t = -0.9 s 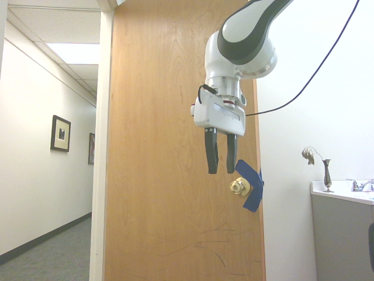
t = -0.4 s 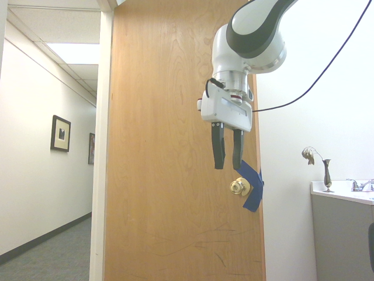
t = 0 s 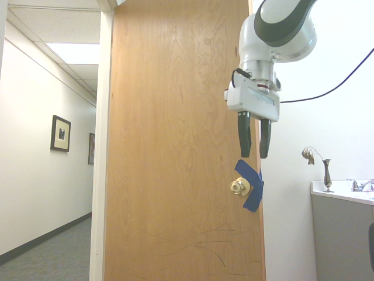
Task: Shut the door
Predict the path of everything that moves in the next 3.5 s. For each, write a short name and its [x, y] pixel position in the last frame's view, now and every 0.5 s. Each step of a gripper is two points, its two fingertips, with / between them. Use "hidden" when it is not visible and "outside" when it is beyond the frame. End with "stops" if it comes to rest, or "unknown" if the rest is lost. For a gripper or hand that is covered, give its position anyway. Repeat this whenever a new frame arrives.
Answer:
wooden door: [184, 142] [184, 142] [184, 142] [184, 142] [184, 142] [163, 143] [128, 144] [99, 145]
robot gripper: [245, 157]/[264, 157] [275, 152]/[296, 153] [304, 153]/[327, 154] [311, 161]/[335, 161] [298, 169]/[320, 168] [246, 170]/[268, 170] [177, 168]/[200, 169] [122, 167]/[147, 167]

